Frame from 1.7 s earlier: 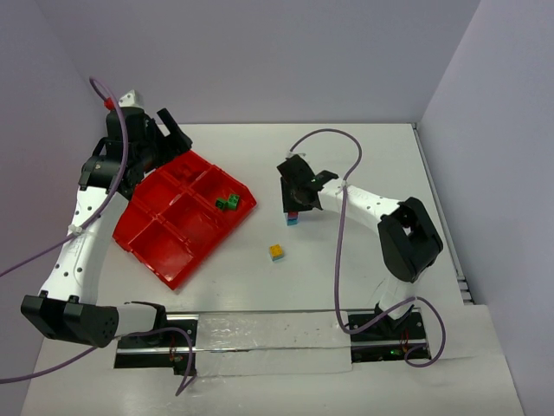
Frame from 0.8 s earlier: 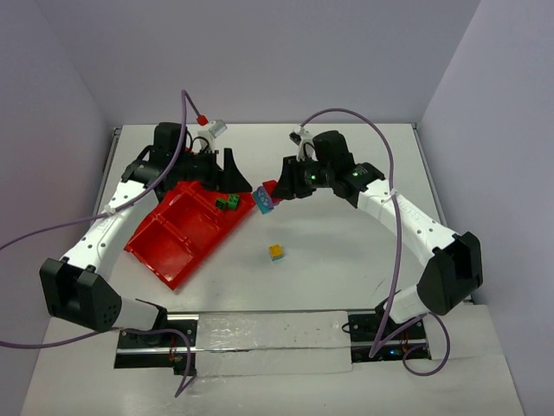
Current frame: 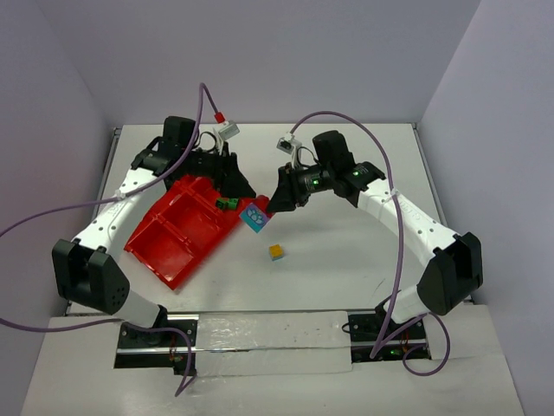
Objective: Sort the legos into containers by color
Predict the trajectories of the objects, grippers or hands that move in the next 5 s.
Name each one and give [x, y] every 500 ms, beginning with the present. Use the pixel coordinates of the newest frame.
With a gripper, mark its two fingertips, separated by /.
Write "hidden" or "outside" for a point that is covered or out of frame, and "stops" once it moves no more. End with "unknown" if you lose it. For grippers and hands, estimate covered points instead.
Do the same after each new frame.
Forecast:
red lego piece: [264, 205] [264, 206] [263, 207] [263, 207] [263, 208] [262, 205] [258, 183] [251, 154] [249, 150] [248, 148] [245, 144]
purple flower lego: [255, 215] [255, 217] [255, 218] [255, 218] [255, 219] [254, 216] [252, 196] [250, 167] [248, 163] [247, 161] [246, 172]
long teal lego brick: [251, 221] [250, 223] [249, 224] [249, 225] [249, 226] [249, 223] [249, 205] [251, 179] [251, 175] [250, 174] [249, 184]
robot's left gripper: [249, 183]/[256, 194] [255, 193]/[255, 205] [260, 196]/[258, 207] [261, 200]/[259, 208] [262, 202]/[261, 208] [262, 203]/[261, 208] [247, 178]/[249, 179] [241, 154]/[243, 152] [240, 152]/[242, 150] stops
robot's right gripper: [267, 209]/[271, 205] [266, 212]/[270, 208] [266, 211]/[269, 207] [266, 211]/[269, 207] [266, 211]/[269, 207] [263, 212]/[272, 203] [278, 197]/[293, 187] [261, 185]/[272, 182] [250, 169]/[258, 171] [245, 163]/[248, 164] [245, 165]/[247, 166]

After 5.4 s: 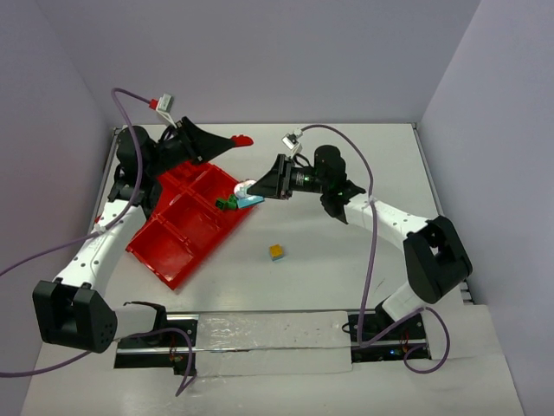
red lego piece: [241, 140] [191, 135] [182, 163] [184, 172] [184, 172] hidden hidden hidden hidden hidden hidden
purple flower lego: [246, 189] [274, 186] [291, 181] [290, 180] [281, 171] [271, 160] [267, 159] [263, 156] [270, 150] [279, 141] [290, 134]
long teal lego brick: [250, 201] [278, 197] [294, 192] [294, 192] [285, 183] [274, 173] [271, 172] [267, 170] [258, 170] [247, 170] [230, 174]
robot's left gripper: [231, 143]/[234, 141] [170, 140]/[177, 133] [176, 163]/[184, 157] [177, 165]/[199, 152] [228, 152]/[242, 148] [255, 166]/[258, 165] [259, 170]/[258, 170] [262, 172]/[261, 171] [262, 170]/[261, 169] [262, 180]/[262, 179] [220, 176]/[228, 174]
robot's right gripper: [247, 190]/[251, 192] [282, 183]/[290, 185] [292, 183]/[300, 184] [292, 182]/[301, 183] [280, 171]/[287, 173] [273, 161]/[277, 164] [268, 158]/[273, 161] [264, 157]/[268, 160] [262, 155]/[266, 158] [264, 143]/[268, 147] [293, 134]/[299, 139]

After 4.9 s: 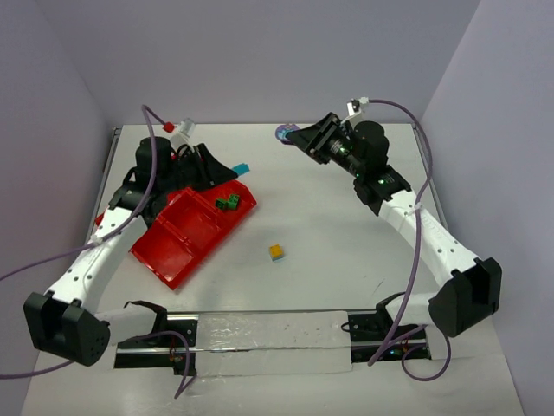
purple flower lego: [287, 133] [298, 140] [298, 145] [296, 149] [291, 153] [261, 174] [199, 221] [181, 227] [167, 233] [171, 251] [172, 261]
long teal lego brick: [237, 171] [205, 185] hidden hidden hidden [199, 234] stops
robot's left gripper: [230, 176]/[237, 174] [184, 204]/[194, 200] [181, 214]/[192, 210] [186, 217]/[196, 213] [187, 217]/[197, 213] [172, 199]/[195, 191] [136, 164]/[160, 149] stops
robot's right gripper: [288, 134]/[293, 139] [299, 144]/[305, 149] [298, 146]/[305, 151] [297, 149]/[303, 153] [291, 154]/[298, 158] [267, 172]/[274, 173] [198, 224]/[206, 220] [181, 225]/[189, 221] [166, 234]/[175, 231] [157, 238]/[178, 228] [245, 207]/[268, 202]

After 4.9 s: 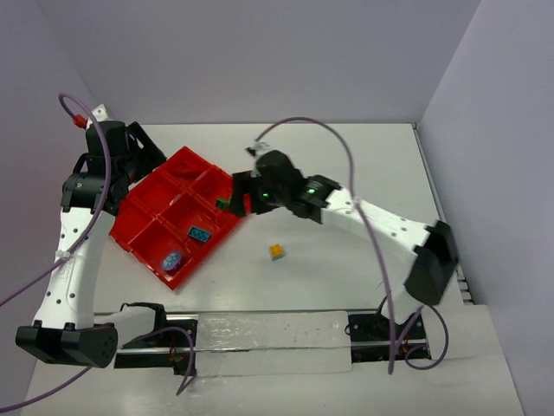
robot's left gripper: [138, 168]/[161, 152] [147, 171]/[170, 157] [150, 173]/[172, 158] [150, 175]/[173, 161] [151, 177]/[174, 163] [150, 177]/[174, 163] [152, 178]/[175, 164] [155, 179]/[178, 165] stops
robot's right gripper: [228, 210]/[251, 204] [276, 250]/[301, 246] [263, 249]/[285, 243] [262, 249]/[279, 244] [264, 250]/[278, 245] [260, 253]/[282, 246] [262, 253]/[279, 247] [263, 254]/[279, 247] [264, 254]/[279, 248] [268, 254]/[279, 249] [268, 252]/[278, 248]

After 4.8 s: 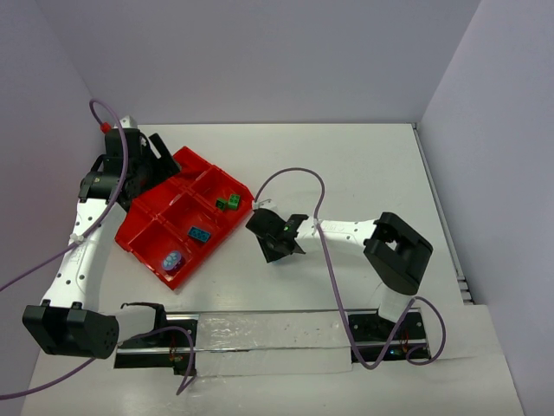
robot's left gripper: [155, 179]/[179, 165] [205, 184]/[228, 185] [242, 206]/[258, 218] [249, 210]/[264, 221] [254, 211]/[265, 220] [256, 212]/[265, 220] [256, 213]/[264, 221] [256, 215]/[262, 222] [255, 215]/[262, 222] [249, 213]/[266, 226] [253, 206]/[268, 217]
robot's right gripper: [270, 255]/[280, 251] [266, 222]/[275, 221] [262, 215]/[269, 216] [258, 210]/[263, 212] stops

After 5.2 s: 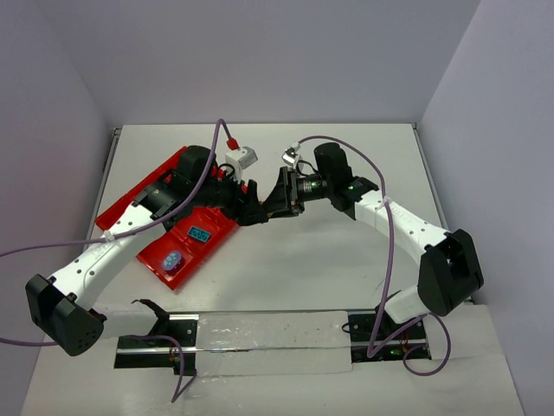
yellow lego brick: [266, 210] [265, 209] [265, 208] [264, 208] [263, 211] [261, 211] [260, 211] [260, 212] [261, 212] [265, 203] [272, 188]
small teal lego brick: hidden hidden hidden [261, 214] [258, 218] [256, 218] [255, 218] [255, 218] [255, 218] [249, 224] [214, 211]
robot's left gripper: [255, 208]/[268, 218] [258, 210]/[266, 217] [256, 210]/[266, 219] [257, 210]/[264, 216] [254, 215]/[260, 221] [251, 215]/[257, 221] [250, 215]/[257, 221] [249, 215]/[256, 220] [249, 216]/[256, 222] [245, 221]/[251, 227] [208, 211]/[218, 212]
robot's right gripper: [258, 212]/[263, 215] [257, 210]/[262, 214] [258, 209]/[262, 213] [258, 208]/[262, 212] [257, 208]/[264, 214] [257, 207]/[264, 213] [254, 207]/[260, 211] [253, 209]/[258, 213] [255, 209]/[260, 214] [261, 201]/[265, 205] [268, 185]/[275, 189]

